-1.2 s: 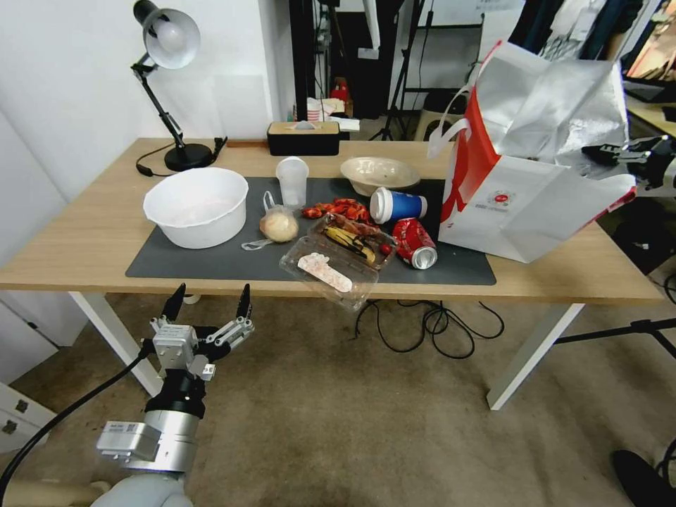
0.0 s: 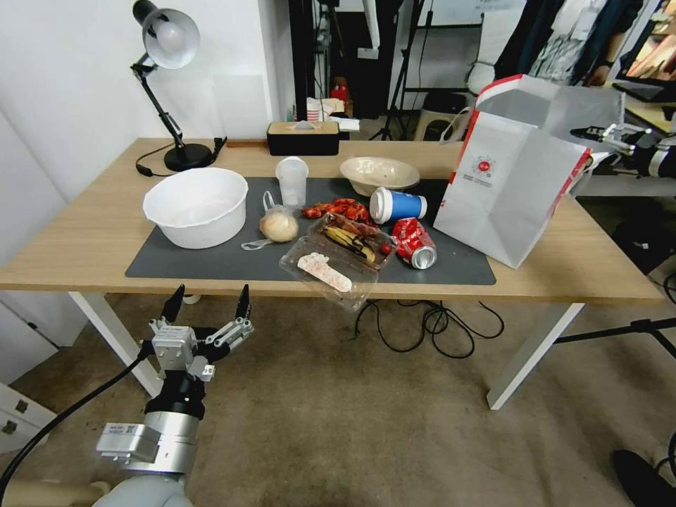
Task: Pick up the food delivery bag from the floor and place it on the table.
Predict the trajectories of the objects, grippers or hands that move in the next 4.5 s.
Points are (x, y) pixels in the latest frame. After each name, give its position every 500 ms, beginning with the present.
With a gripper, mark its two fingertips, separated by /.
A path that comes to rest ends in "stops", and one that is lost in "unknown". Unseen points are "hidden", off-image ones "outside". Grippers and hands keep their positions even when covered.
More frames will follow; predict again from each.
robot's left gripper: (184, 286)/(246, 286) (185, 287)/(246, 286) (186, 288)/(247, 287) (184, 286)/(246, 286) (181, 284)/(243, 284) (185, 287)/(247, 288) (193, 297)/(252, 298) (195, 300)/(254, 301) (214, 308)/(270, 311) (229, 310)/(281, 312)
robot's right gripper: (589, 149)/(580, 127) (607, 158)/(584, 123) (617, 165)/(593, 129) (658, 129)/(629, 92) outside/(626, 95) outside/(649, 196) (612, 310)/(559, 307) (596, 312)/(545, 311) (599, 310)/(548, 308) (580, 309)/(530, 311)

